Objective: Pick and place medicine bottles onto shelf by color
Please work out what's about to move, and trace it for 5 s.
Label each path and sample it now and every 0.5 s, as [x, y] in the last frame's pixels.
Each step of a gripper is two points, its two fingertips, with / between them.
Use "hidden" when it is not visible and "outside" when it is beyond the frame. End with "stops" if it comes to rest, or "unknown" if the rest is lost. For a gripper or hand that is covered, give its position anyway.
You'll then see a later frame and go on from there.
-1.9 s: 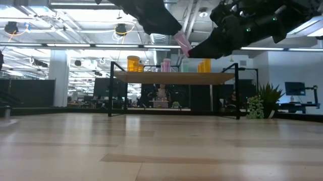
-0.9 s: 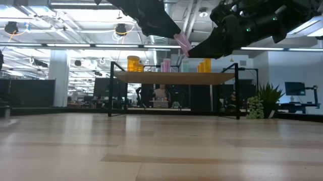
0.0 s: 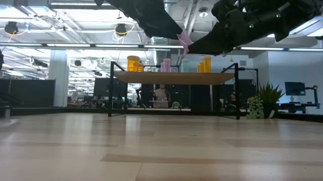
pink medicine bottle: [186, 41] [185, 42] [185, 41] [175, 41] [168, 44] [166, 56] [163, 64] stops
robot's left gripper: [179, 37]/[181, 32] [181, 35]/[182, 31] [182, 33]/[182, 31] [171, 37]/[172, 35] [163, 36]/[165, 35] [164, 52]/[166, 51] [161, 59]/[163, 59] [162, 59]/[164, 58] [161, 59]/[165, 58] [160, 47]/[164, 45] outside
robot's right gripper: [189, 49]/[188, 51] [189, 49]/[188, 51] [189, 49]/[188, 51] [190, 52]/[189, 55] [190, 53]/[190, 56] [190, 54]/[190, 57] [190, 54]/[190, 57] [190, 54]/[190, 57] [190, 54]/[190, 57] [191, 52]/[190, 56] [217, 5]/[214, 12]

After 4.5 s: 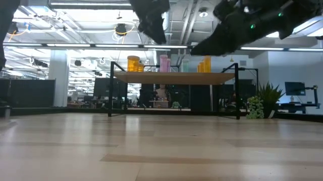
robot's left gripper: [160, 47]/[164, 45] outside outside outside [80, 4]/[78, 2] [81, 19]/[81, 18] [76, 27]/[76, 27] [82, 42]/[82, 42] [85, 44]/[85, 44] stops
robot's right gripper: [191, 52]/[190, 56] [217, 5]/[214, 12] outside outside outside [260, 20]/[260, 20] [254, 38]/[254, 39] [253, 47]/[252, 48] stops

